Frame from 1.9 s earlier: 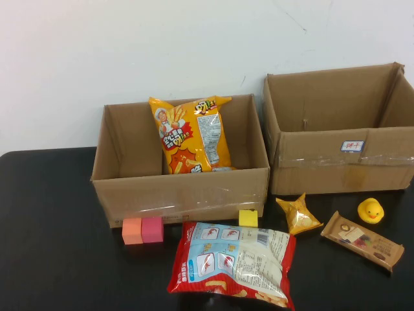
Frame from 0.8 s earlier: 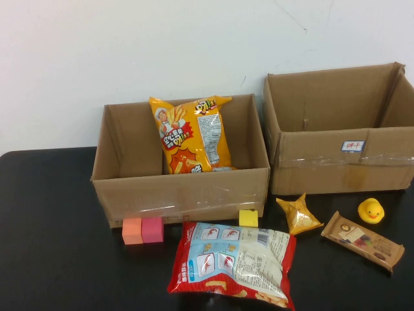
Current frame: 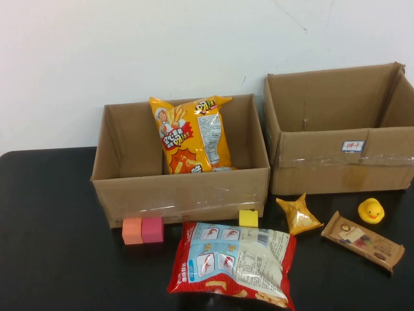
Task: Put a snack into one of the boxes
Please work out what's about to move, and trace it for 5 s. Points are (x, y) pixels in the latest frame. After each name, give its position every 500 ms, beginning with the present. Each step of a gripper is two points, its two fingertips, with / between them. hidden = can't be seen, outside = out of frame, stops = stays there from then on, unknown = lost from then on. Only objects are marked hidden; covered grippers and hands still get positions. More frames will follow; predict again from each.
red and blue snack bag: (233, 263) (233, 263) (233, 263) (233, 263) (234, 262) (235, 262) (216, 245) (268, 232) (249, 157) (205, 147) (160, 137)
yellow cube: (248, 220) (248, 220) (248, 220) (248, 220) (248, 220) (248, 220) (235, 211) hidden hidden hidden (254, 226)
cardboard box marked F2: (180, 160) (180, 160) (180, 160) (180, 160) (180, 160) (180, 160) (172, 153) stops
orange chip bag: (193, 139) (193, 139) (193, 139) (193, 139) (193, 139) (193, 139) (186, 132) (186, 132) (186, 132) (187, 132) (189, 133)
left gripper: outside outside outside (107, 249)/(124, 275) (176, 247)/(187, 280) (245, 245)/(249, 285) (224, 217)/(232, 249) (279, 228)/(285, 245) (249, 155)/(260, 162) (210, 141)/(230, 154) (171, 126)/(200, 146)

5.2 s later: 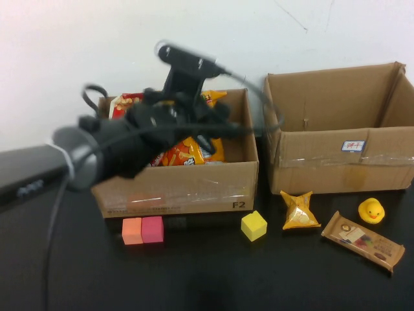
brown wrapped snack bar: (363, 241) (363, 241) (363, 241) (363, 241) (363, 241) (363, 245) (367, 243) (372, 172) (376, 58) hidden hidden
left gripper: (155, 120)/(188, 143) (236, 123)/(262, 150) (107, 211)/(128, 238) outside outside outside outside outside outside outside outside
right gripper: outside outside outside (387, 273)/(387, 247) (363, 261)/(372, 234) (358, 259)/(370, 235) (361, 254)/(374, 234) (363, 184)/(381, 168) (362, 72)/(388, 61) (348, 98)/(374, 88) (331, 160)/(354, 149)

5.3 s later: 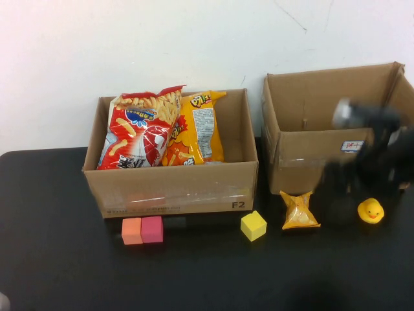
small golden snack packet: (299, 211) (299, 211) (298, 211) (290, 209) (287, 211) (288, 212) (288, 212) (288, 212) (285, 214) (277, 215) (266, 191)
right gripper: (321, 197)/(343, 185) (298, 210)/(326, 199) (279, 221)/(311, 211) (279, 224)/(306, 210) (281, 232)/(306, 215) (286, 212)/(309, 216) (277, 200)/(301, 217) (276, 196)/(303, 213) (272, 202)/(296, 211) (265, 203)/(282, 212) (256, 180)/(272, 188)

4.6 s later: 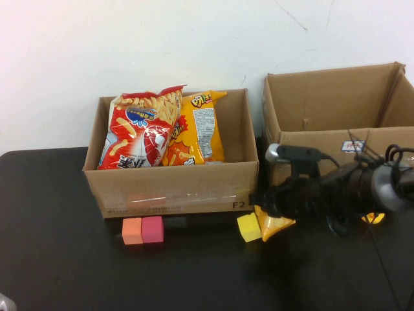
small golden snack packet: (275, 215) (264, 185) (392, 78) (347, 87) (314, 132) (305, 133) (296, 134) (292, 135) stops
left gripper: outside outside outside outside (39, 302)/(47, 305) (34, 296)/(42, 299) (30, 290)/(38, 293) (28, 286)/(36, 290) (27, 285)/(36, 288) (27, 283)/(35, 286) outside
right gripper: (264, 203)/(279, 213) (254, 174)/(270, 181) (379, 74)/(395, 82) (339, 78)/(354, 87) (338, 47)/(369, 51) (356, 137)/(357, 118) (374, 228)/(344, 186) outside outside outside outside

